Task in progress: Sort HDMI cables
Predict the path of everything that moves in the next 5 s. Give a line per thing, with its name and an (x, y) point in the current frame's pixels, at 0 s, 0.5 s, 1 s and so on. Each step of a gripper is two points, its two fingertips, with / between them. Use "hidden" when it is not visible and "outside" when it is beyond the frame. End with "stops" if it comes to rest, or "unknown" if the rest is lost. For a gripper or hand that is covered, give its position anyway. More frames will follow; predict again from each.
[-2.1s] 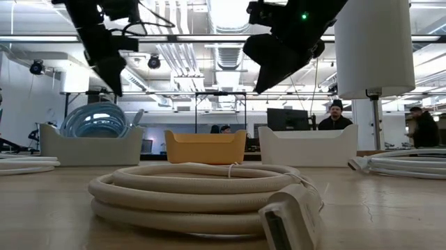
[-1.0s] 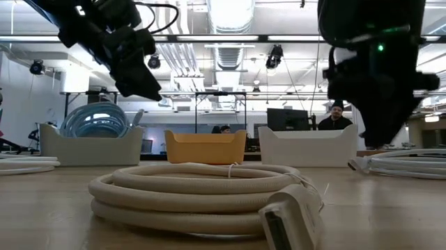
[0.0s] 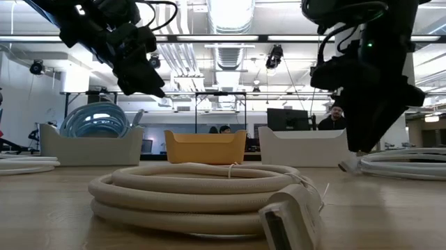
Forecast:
coiled white HDMI cable: (403, 164) (406, 163) (392, 161) (341, 135) (282, 72) (244, 67) (216, 96) (210, 119) (210, 134) (206, 143) (205, 144)
robot's left gripper: (161, 93)/(162, 84) (161, 93)/(162, 84) (161, 93)/(162, 84) (161, 93)/(161, 84) (161, 93)/(162, 84) (162, 84)/(164, 76) (161, 66)/(162, 56) (158, 71)/(159, 61) stops
robot's right gripper: (352, 150)/(362, 151) (367, 169)/(380, 169) (367, 179)/(374, 178) (318, 133)/(319, 134) (258, 74)/(260, 75) (222, 62)/(224, 62) (192, 89)/(194, 89) (187, 120)/(189, 120) (193, 125)/(199, 125) (180, 119)/(189, 119) (190, 97)/(198, 96)

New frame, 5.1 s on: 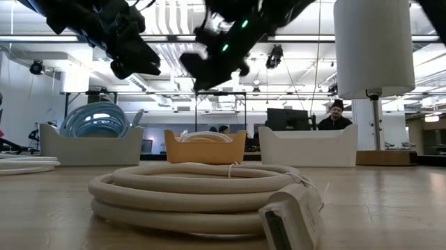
coiled white HDMI cable: (22, 165) (22, 165) (22, 165) (22, 165) (22, 165) (22, 165) (25, 162) (65, 120) (126, 95) (187, 99) (205, 123)
robot's left gripper: (157, 71)/(157, 60) (132, 80)/(125, 69) (62, 132)/(61, 128) (30, 152)/(36, 147) (32, 139)/(44, 131) (23, 158)/(38, 157) (22, 173)/(24, 173) (82, 109)/(83, 109) (166, 54)/(167, 54) (216, 79)/(216, 79) (220, 125)/(221, 125)
robot's right gripper: (197, 89)/(204, 88) (239, 77)/(245, 79) (243, 83)/(248, 86) (243, 82)/(248, 85) (243, 83)/(248, 85) (243, 83)/(248, 85) (244, 84)/(248, 86) (246, 87)/(249, 88) (245, 86)/(249, 88) (245, 86)/(249, 88) (249, 92)/(252, 94)

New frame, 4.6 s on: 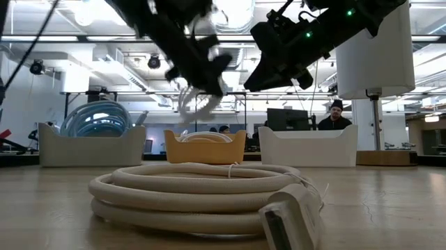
coiled white HDMI cable: (199, 99) (206, 129) (203, 134) stops
coiled beige HDMI cable: (206, 201) (206, 201) (206, 201) (206, 201) (206, 201) (206, 201) (216, 200) (240, 198) (265, 196) (296, 124) (282, 85)
robot's left gripper: (216, 94)/(217, 94) (220, 128)/(222, 128) (218, 131)/(223, 131) (209, 113)/(215, 111) (188, 60)/(191, 56) (161, 72)/(165, 69) (162, 70)/(167, 66) (161, 67)/(166, 62) stops
robot's right gripper: (246, 87)/(249, 89) (250, 93)/(253, 95) (251, 95)/(254, 96) (248, 94)/(252, 97) (244, 89)/(248, 96) (236, 98)/(238, 108) (231, 138)/(233, 146) (226, 177)/(226, 179) (236, 179)/(236, 179) (273, 100)/(273, 100) (291, 67)/(291, 65)

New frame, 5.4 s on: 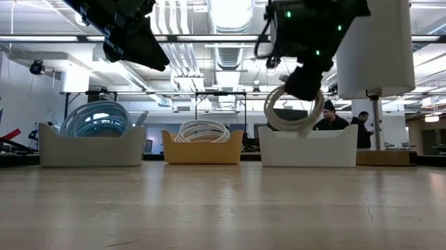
coiled beige HDMI cable: (293, 109) (304, 134) (302, 138) stops
robot's left gripper: (162, 65)/(166, 61) (162, 66)/(166, 61) (162, 66)/(166, 61) (162, 66)/(166, 61) (162, 66)/(166, 61) (162, 66)/(166, 61) (162, 66)/(166, 61) (163, 65)/(167, 61) (163, 65)/(167, 61) (159, 75)/(164, 70) (161, 75)/(166, 70)
robot's right gripper: (304, 87)/(304, 85) (314, 120)/(315, 118) (306, 118)/(307, 115) (301, 123)/(305, 116) (301, 100)/(305, 97) (423, 104)/(422, 104) outside outside outside outside (303, 84)/(303, 85)

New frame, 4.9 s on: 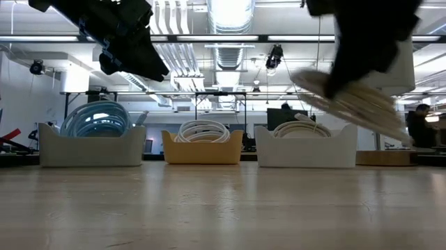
coiled beige HDMI cable: (352, 106) (284, 94) (306, 119) (307, 130) stops
robot's left gripper: (161, 75)/(166, 70) (161, 75)/(166, 70) (161, 75)/(165, 70) (161, 75)/(166, 70) (161, 75)/(165, 70) (145, 73)/(146, 68) outside outside outside outside outside
robot's right gripper: (328, 94)/(328, 95) (266, 96)/(267, 96) (288, 126)/(289, 126) (295, 139)/(298, 137) (275, 124)/(281, 121) (264, 106)/(270, 105) (258, 100)/(265, 100) (259, 100)/(264, 100) (259, 100)/(264, 100) (260, 100)/(264, 100) (269, 112)/(272, 111)

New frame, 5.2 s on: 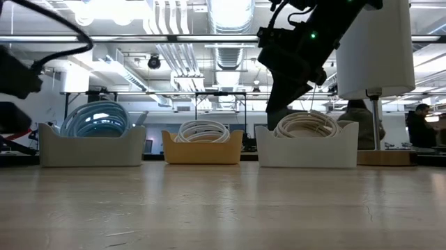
coiled beige HDMI cable: hidden (103, 72) (183, 56) (191, 50) (194, 52) (199, 56) (203, 56) (210, 67) (258, 67) (295, 93) (297, 95)
robot's left gripper: outside (119, 64)/(119, 64) (168, 36)/(168, 36) (169, 42)/(169, 42) (172, 43)/(172, 43) (173, 42)/(174, 42) (177, 38)/(177, 39) (179, 40)/(181, 41) (179, 42)/(184, 44) stops
robot's right gripper: (268, 112)/(272, 111) (263, 70)/(267, 73) (229, 27)/(232, 34) (223, 13)/(227, 22) (219, 20)/(223, 29) (218, 24)/(223, 33) (220, 33)/(222, 35) (227, 44)/(228, 45) (269, 46)/(270, 47) (305, 72)/(306, 73) (307, 66)/(307, 67)

